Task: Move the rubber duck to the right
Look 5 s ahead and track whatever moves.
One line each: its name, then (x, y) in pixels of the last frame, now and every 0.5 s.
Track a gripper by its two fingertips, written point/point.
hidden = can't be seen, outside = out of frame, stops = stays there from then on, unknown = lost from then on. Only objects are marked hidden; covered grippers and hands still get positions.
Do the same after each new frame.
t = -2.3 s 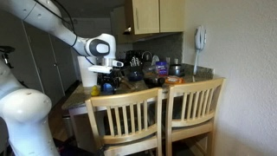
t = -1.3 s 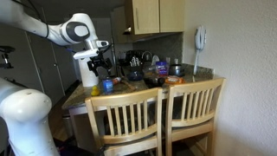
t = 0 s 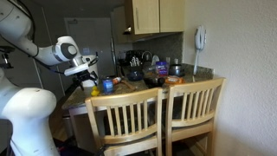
gripper: (96, 85)/(84, 89) (94, 85)/(83, 90) (96, 83)/(85, 88) (97, 83)/(87, 88) (99, 84)/(88, 88) (98, 92)/(87, 95) (99, 90)/(87, 93) (99, 90)/(87, 92) (99, 90)/(88, 92) (97, 90)/(91, 92) (96, 88)/(93, 89)

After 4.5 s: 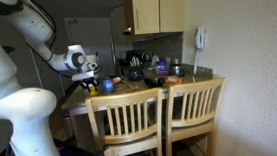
yellow rubber duck: (94, 91) (94, 89) (93, 77) (93, 64) (105, 47) (129, 52) (147, 58) (141, 64) (135, 74) (136, 76) (138, 80)
gripper: (97, 90)/(91, 92) (96, 88)/(93, 89) (98, 75)/(95, 77) (93, 63)/(90, 65) (107, 45)/(104, 47) (130, 50)/(128, 52) (150, 57)/(147, 58) (144, 61)/(141, 62) (137, 73)/(134, 73) (138, 74)/(135, 75) (140, 77)/(137, 78)

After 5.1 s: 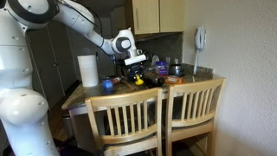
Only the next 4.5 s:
yellow rubber duck: (139, 81) (141, 80) (142, 79) (135, 71) (138, 75) (143, 80) (145, 80) (143, 80) (142, 83) (138, 85)
gripper: (141, 80)/(138, 81) (143, 82)/(140, 83) (144, 78)/(141, 79) (135, 67)/(132, 69) (140, 74)/(137, 75) (145, 79)/(142, 80) (146, 80)/(143, 80) (145, 79)/(141, 80) (147, 77)/(139, 79) (149, 74)/(139, 77)

